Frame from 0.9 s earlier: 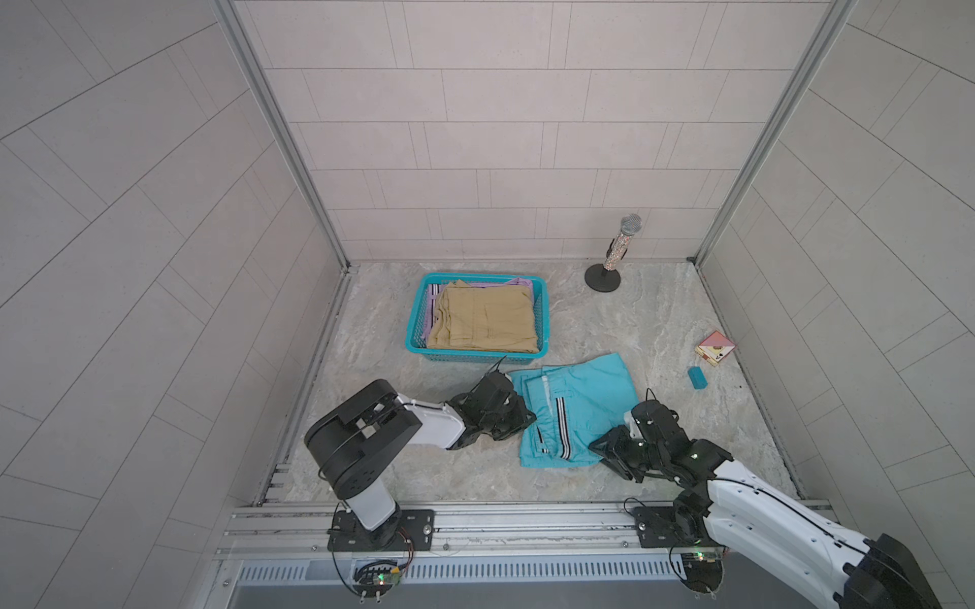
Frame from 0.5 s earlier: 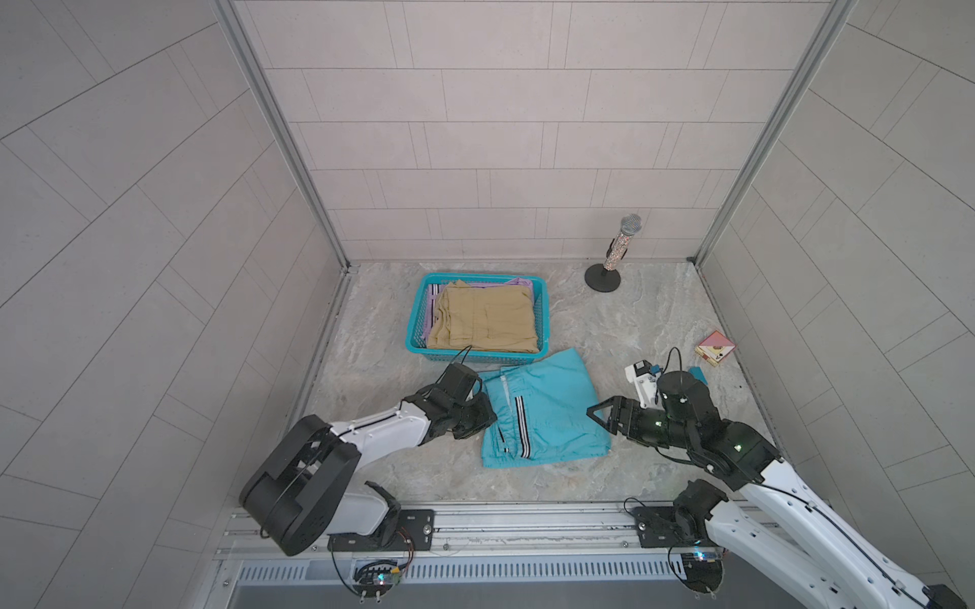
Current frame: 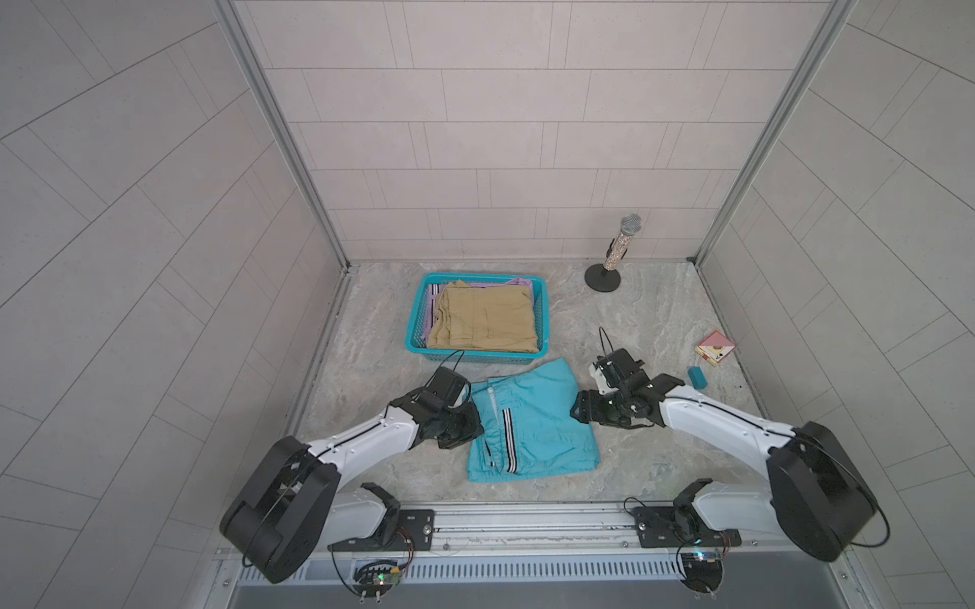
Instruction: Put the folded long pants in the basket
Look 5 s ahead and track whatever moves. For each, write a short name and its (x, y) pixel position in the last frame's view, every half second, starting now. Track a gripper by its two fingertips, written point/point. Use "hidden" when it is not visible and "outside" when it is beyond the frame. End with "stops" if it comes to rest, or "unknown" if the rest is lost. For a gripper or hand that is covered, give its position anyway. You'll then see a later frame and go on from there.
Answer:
folded turquoise pants: (532, 423) (529, 425) (528, 383) (511, 331) (486, 310) stops
left gripper: (483, 428)/(478, 435) (480, 429)/(475, 437) (484, 373)/(480, 379) (469, 317)/(465, 323) (449, 297)/(446, 301) (449, 299)/(446, 304) (436, 267)/(448, 284) (453, 299)/(460, 311) (449, 253)/(464, 271) (456, 251)/(469, 270) (443, 287)/(454, 305)
right gripper: (574, 405)/(571, 414) (568, 405)/(565, 413) (573, 373)/(574, 379) (556, 322)/(558, 328) (528, 299)/(529, 305) (525, 304)/(526, 310) (517, 290)/(523, 305) (509, 324)/(512, 336) (501, 287)/(510, 305) (499, 274)/(506, 293) (540, 294)/(540, 320)

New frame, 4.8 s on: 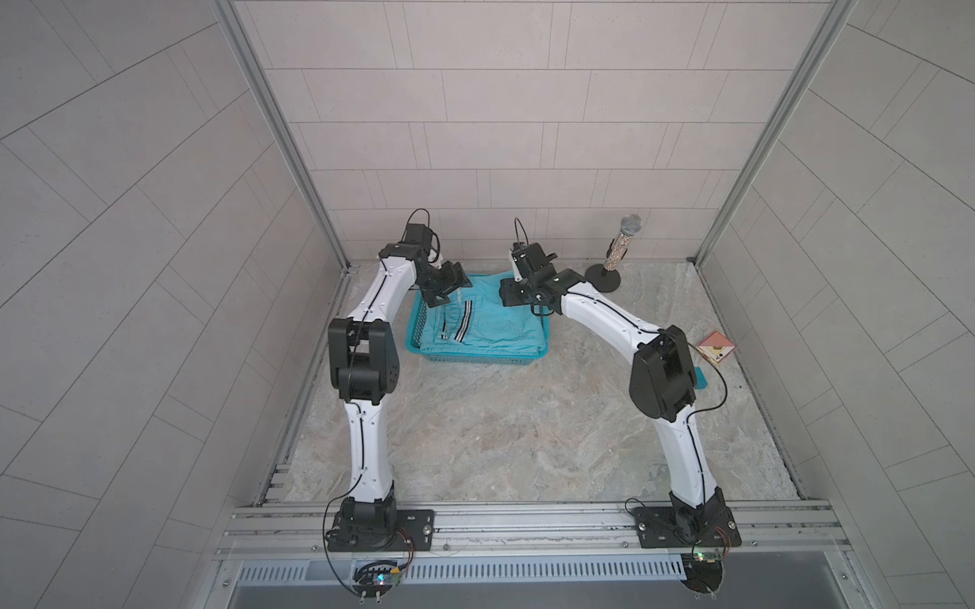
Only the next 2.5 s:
left gripper: (462, 268)/(471, 285) (415, 315)/(428, 337) (391, 338)/(409, 361) (386, 355)/(405, 377) (395, 349)/(409, 372) (404, 336)/(414, 361)
right gripper: (501, 283)/(504, 303) (598, 311)/(594, 345) (630, 340)/(623, 370) (641, 345)/(633, 369) stops

